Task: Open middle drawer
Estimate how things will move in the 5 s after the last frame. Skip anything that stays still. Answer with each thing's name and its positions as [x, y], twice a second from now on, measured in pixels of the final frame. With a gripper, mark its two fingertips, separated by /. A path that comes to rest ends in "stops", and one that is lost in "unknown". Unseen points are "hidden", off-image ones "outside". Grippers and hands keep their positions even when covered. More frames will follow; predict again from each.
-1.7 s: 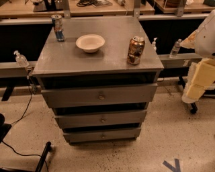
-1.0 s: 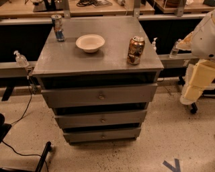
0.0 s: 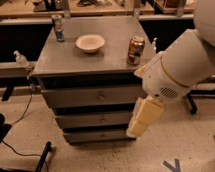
robot gripper: [134, 73]/[130, 136] [129, 91]/[124, 148] [127, 109]/[122, 158] [126, 127]/[122, 169] [125, 129]/[121, 171] [126, 119]/[125, 161] [125, 116]/[126, 157] [124, 115]/[126, 154] [123, 114]/[128, 150] [124, 111]/[128, 145] [123, 108]/[126, 139]

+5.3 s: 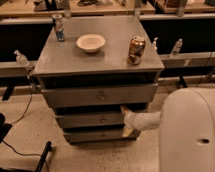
robot gripper: [121, 106]/[124, 136] [119, 107]/[121, 135] [119, 109]/[121, 137] [119, 112]/[120, 139] [118, 114]/[120, 140] [117, 115]/[119, 141] [118, 121]/[120, 145] [118, 115]/[122, 148] [116, 108]/[121, 143] [114, 108]/[118, 139] [113, 112]/[116, 137]

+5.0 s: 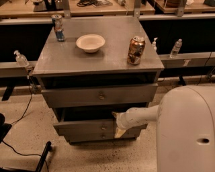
robot gripper: [113, 112]/[116, 137] [114, 115]/[116, 137] [115, 118]/[118, 143] [117, 126]/[120, 150] [118, 129]/[121, 153] [118, 125]/[121, 150] [116, 117]/[118, 140] [115, 117]/[116, 138] [116, 111]/[120, 142] [114, 112]/[117, 140] [113, 121]/[115, 136]

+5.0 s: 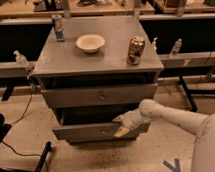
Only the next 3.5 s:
grey wooden drawer with knob: [101, 123] [101, 123] [102, 125] [102, 127] [102, 129] [102, 131] stops
robot gripper: [113, 121]/[115, 136] [113, 121]/[114, 133] [113, 125]/[115, 137] [113, 130]/[115, 145] [114, 135]/[115, 150] [114, 137]/[115, 152] [113, 133]/[115, 155] [118, 123]/[120, 159]

